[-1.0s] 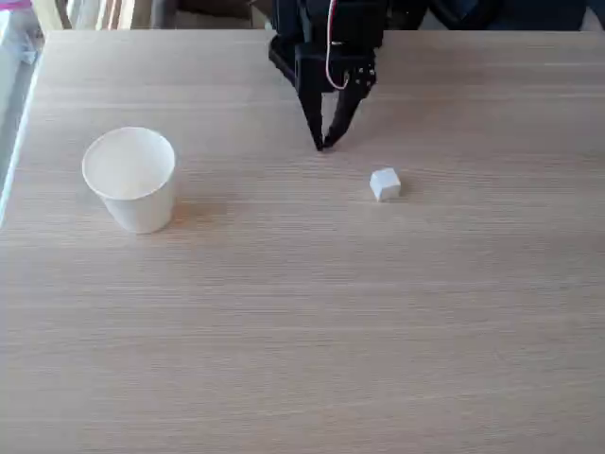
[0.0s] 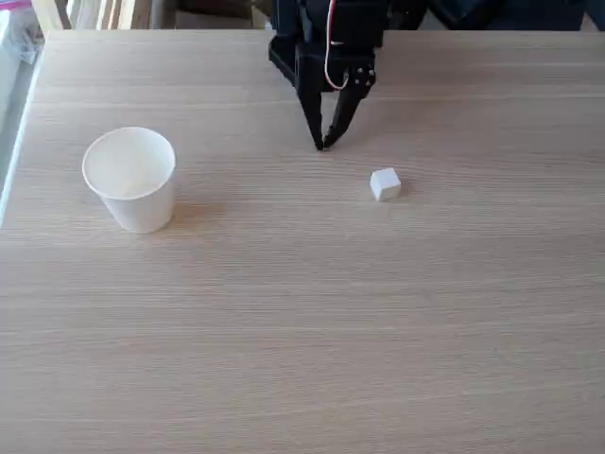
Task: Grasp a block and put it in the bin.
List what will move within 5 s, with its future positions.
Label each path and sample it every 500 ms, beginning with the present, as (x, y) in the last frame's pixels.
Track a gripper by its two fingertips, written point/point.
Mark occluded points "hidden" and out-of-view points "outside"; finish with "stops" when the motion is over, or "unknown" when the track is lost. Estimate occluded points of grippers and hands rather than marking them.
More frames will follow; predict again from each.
gripper: (324, 148)/(324, 148) (324, 148)/(324, 148) (324, 148)/(324, 148) (329, 133)/(329, 133) (342, 124)/(368, 122) (352, 134)/(389, 133) (361, 146)/(399, 145) (369, 161)/(408, 160) (367, 175)/(405, 175) (365, 182)/(404, 183) (367, 181)/(406, 183)

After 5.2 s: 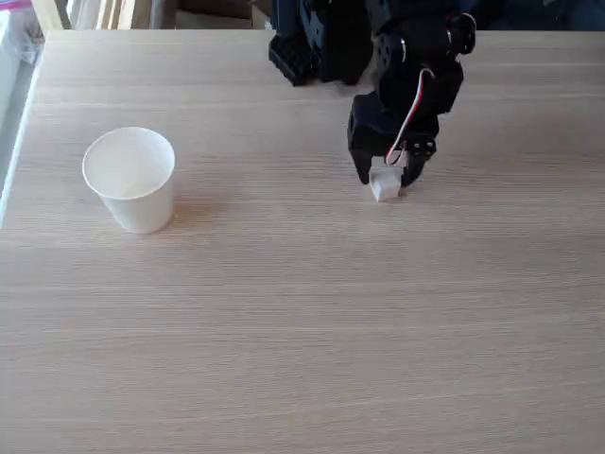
small white cube: (386, 184) (372, 188) (284, 158) (176, 114) hidden hidden hidden hidden hidden hidden hidden
gripper: (368, 184)/(402, 185) (361, 187)/(376, 188) (273, 159)/(291, 162) (169, 117)/(186, 125) (134, 141)/(150, 149) (113, 141)/(136, 155) (132, 144)/(135, 146) (281, 166)/(281, 166) (335, 165)/(335, 165) (341, 150)/(341, 150) (339, 150)/(339, 150)

